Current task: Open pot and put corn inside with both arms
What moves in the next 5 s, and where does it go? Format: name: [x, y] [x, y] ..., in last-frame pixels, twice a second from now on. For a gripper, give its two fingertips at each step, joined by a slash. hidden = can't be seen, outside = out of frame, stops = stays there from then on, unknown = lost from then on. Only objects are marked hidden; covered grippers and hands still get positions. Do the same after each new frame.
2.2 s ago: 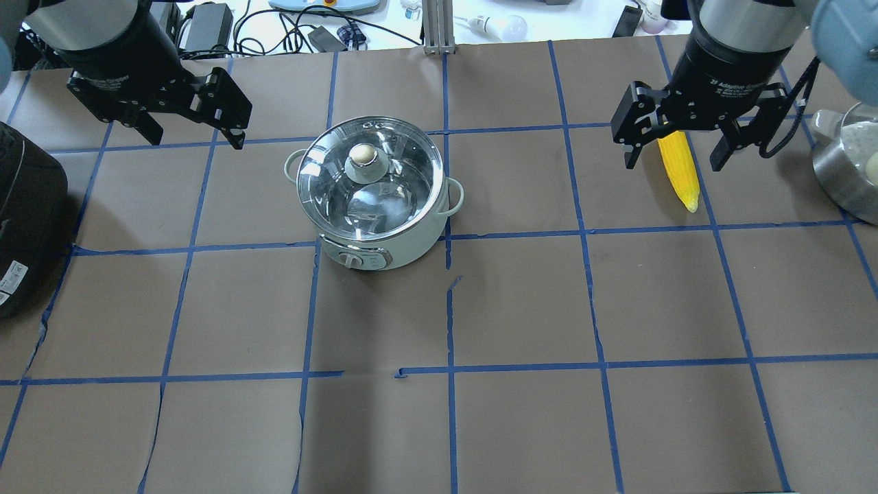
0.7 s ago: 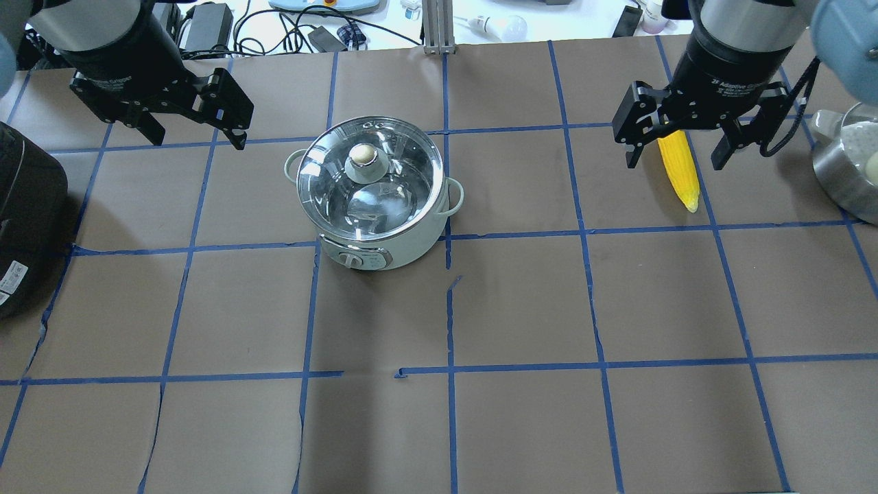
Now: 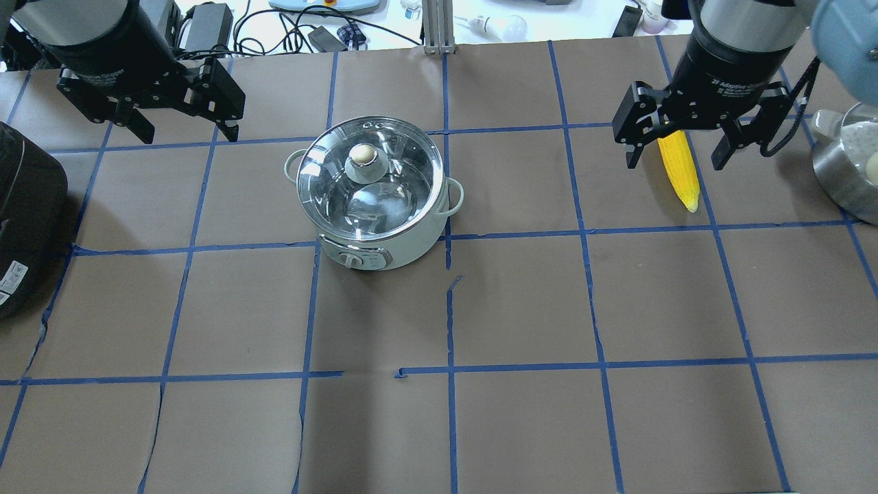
glass pot lid: [370, 177] [370, 177] [370, 177] [370, 177] [370, 177] [370, 177] [370, 176] [370, 172] [333, 150] [209, 169] [180, 207]
robot's left gripper: [156, 138]/[233, 136] [158, 138]/[235, 135] [173, 134]/[245, 130] [285, 127]/[346, 118] [335, 141]/[390, 133] [340, 151]/[392, 144] [345, 159]/[391, 153] [353, 156]/[381, 152] [313, 130]/[343, 125] [185, 148]/[215, 145] [141, 194]/[167, 193]
robot's right gripper: [633, 163]/[711, 164] [633, 164]/[711, 165] [633, 164]/[711, 166] [633, 165]/[712, 167] [635, 160]/[714, 162] [660, 154]/[732, 159] [685, 147]/[749, 147] [677, 133]/[731, 125] [666, 140]/[715, 130] [663, 154]/[709, 146] [667, 163]/[705, 158]

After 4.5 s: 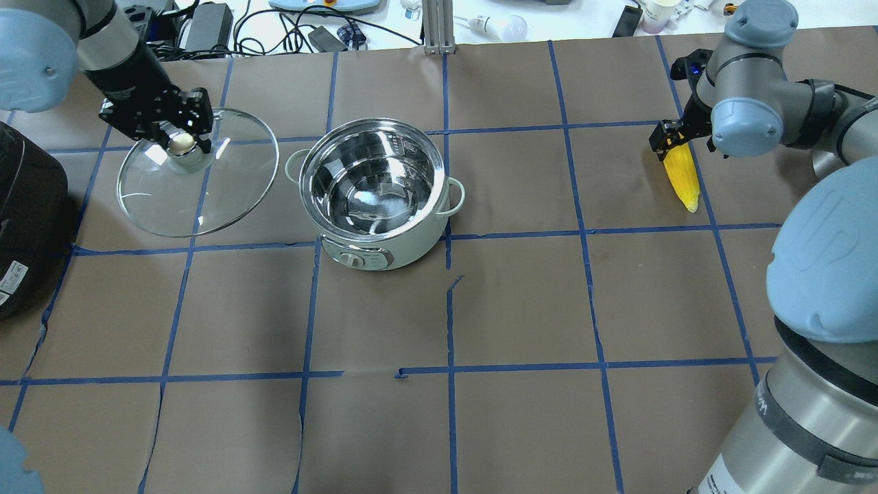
glass pot lid: [198, 172] [178, 211] [175, 236] [180, 242] stops
yellow corn cob: [678, 167] [682, 166] [686, 145] [627, 109] [529, 124] [428, 154] [372, 178] [378, 189] [384, 187] stops
robot's left gripper: [177, 152]/[207, 149] [142, 198]/[168, 197] [158, 223]/[183, 221] [162, 227]/[186, 225] [163, 228]/[187, 226] [162, 229]/[186, 226] [156, 230]/[191, 226] [143, 216]/[190, 212] [141, 183]/[194, 179] [179, 155]/[242, 148] [210, 146]/[281, 140]
robot's right gripper: [663, 155]/[709, 147] [667, 164]/[703, 158] [674, 149]/[693, 147] [624, 99]/[644, 99] [473, 102]/[493, 104] [378, 140]/[399, 139] [362, 164]/[382, 161] [347, 158]/[400, 150] [427, 102]/[487, 99] [559, 88]/[627, 90] [625, 124]/[700, 124]

